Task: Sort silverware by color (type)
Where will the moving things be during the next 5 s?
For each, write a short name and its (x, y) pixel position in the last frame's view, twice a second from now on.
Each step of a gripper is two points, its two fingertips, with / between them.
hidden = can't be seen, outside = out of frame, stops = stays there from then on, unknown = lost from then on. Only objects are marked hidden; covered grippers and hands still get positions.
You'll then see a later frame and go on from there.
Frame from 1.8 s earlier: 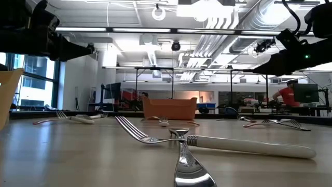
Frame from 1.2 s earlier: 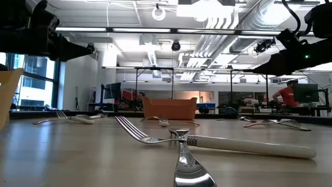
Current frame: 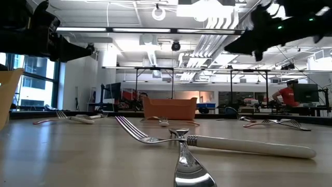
white-handled fork: (216, 142) (216, 142) (216, 142) (216, 142) (220, 141) (201, 100) (180, 81) (170, 83) hidden hidden hidden
robot's right gripper: (222, 51)/(222, 51) (192, 71)/(194, 75) (207, 64)/(209, 70) (212, 127)/(216, 127) (219, 152)/(220, 151) (193, 112)/(194, 113) (175, 66)/(176, 66) (171, 93)/(172, 93) (177, 108)/(177, 108) (169, 93)/(169, 93) (162, 75)/(162, 75)

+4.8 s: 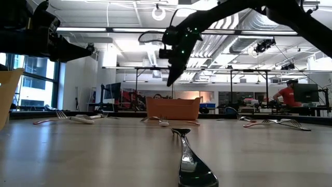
silver fork: (234, 119) (234, 119) (234, 119) (234, 119) (234, 119) (234, 119) (234, 119) (232, 119) (228, 119) stops
robot's right gripper: (168, 84)/(168, 84) (163, 72)/(163, 72) (217, 81)/(217, 81) (235, 103)/(235, 102) (236, 113)/(234, 112) (222, 105)/(223, 105) (218, 112)/(219, 112) (223, 116)/(223, 116) (218, 121)/(218, 121) (216, 110)/(219, 110) (235, 121)/(233, 119)

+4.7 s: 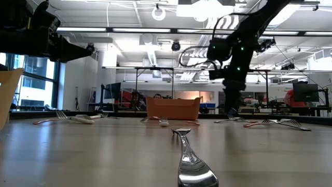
silver fork: (229, 120) (229, 120) (220, 106) (184, 63) (145, 27) (136, 30) (126, 33) (121, 35) hidden hidden hidden
robot's left gripper: (91, 54)/(91, 54) (91, 54)/(91, 54) (91, 53)/(91, 53) (94, 51)/(91, 45) (103, 29)/(98, 17) (114, 22)/(110, 10) (126, 14)/(123, 3) (125, 11)/(124, 10) (110, 8)/(110, 7) outside outside
robot's right gripper: (226, 112)/(226, 111) (235, 123)/(234, 122) (232, 115)/(232, 115) (179, 66)/(179, 66) (133, 28)/(133, 28) (117, 26)/(117, 26) (117, 25)/(117, 25) (117, 26)/(117, 26) (137, 35)/(139, 37) (151, 64)/(151, 64) (155, 64)/(155, 64)

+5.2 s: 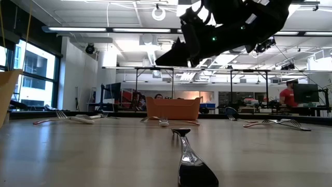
copper-handled fork: (170, 121) (170, 121) (170, 121) (170, 121) (170, 121) (170, 121) (172, 120) (186, 119) (203, 81) hidden hidden
robot's left gripper: outside outside outside (60, 10)/(60, 10) (111, 50)/(111, 50) (116, 51)/(116, 51) (118, 58)/(118, 58) (118, 58)/(118, 58) (118, 58)/(118, 58) (118, 58)/(118, 58) (120, 53)/(120, 53)
robot's right gripper: (155, 63)/(155, 63) (157, 65)/(157, 65) (160, 71)/(160, 71) (164, 84)/(164, 84) (174, 94)/(177, 95) (170, 104)/(174, 104) (180, 125)/(183, 125) (192, 124)/(192, 124) (208, 90)/(208, 90) outside outside

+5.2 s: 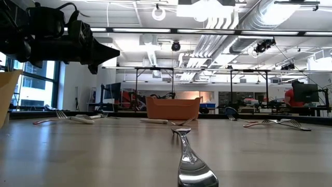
white-handled fork: (75, 118) (75, 118) (75, 118) (75, 118) (75, 118) (75, 118) (75, 119) (117, 104) (171, 86) (173, 103) hidden
robot's left gripper: (121, 53)/(121, 53) (120, 62)/(120, 62) (117, 72)/(117, 72) (118, 75)/(118, 75) (89, 90)/(87, 89) (79, 117)/(69, 117) (80, 122)/(77, 123) (138, 86)/(138, 86) (172, 88)/(172, 88) (173, 104)/(173, 104) (175, 95)/(177, 95)
robot's right gripper: outside outside (309, 54)/(309, 55) (192, 50)/(192, 50) (188, 62)/(188, 62) (188, 61)/(188, 61) (188, 61)/(188, 61) (188, 61)/(188, 61) stops

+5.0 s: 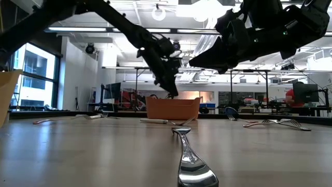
silver fork: (108, 116) (108, 116) (108, 116) (108, 116) (110, 117) (112, 117) (112, 118) (113, 118) (111, 118) (102, 97) (92, 77)
robot's left gripper: (175, 95)/(177, 95) (143, 79)/(143, 79) (126, 93)/(126, 93) (119, 111)/(119, 111) (119, 116)/(119, 116) (122, 117)/(122, 117) (117, 109)/(116, 110) (114, 116)/(110, 118) (109, 120)/(108, 120) (115, 106)/(115, 106) (79, 69)/(79, 69)

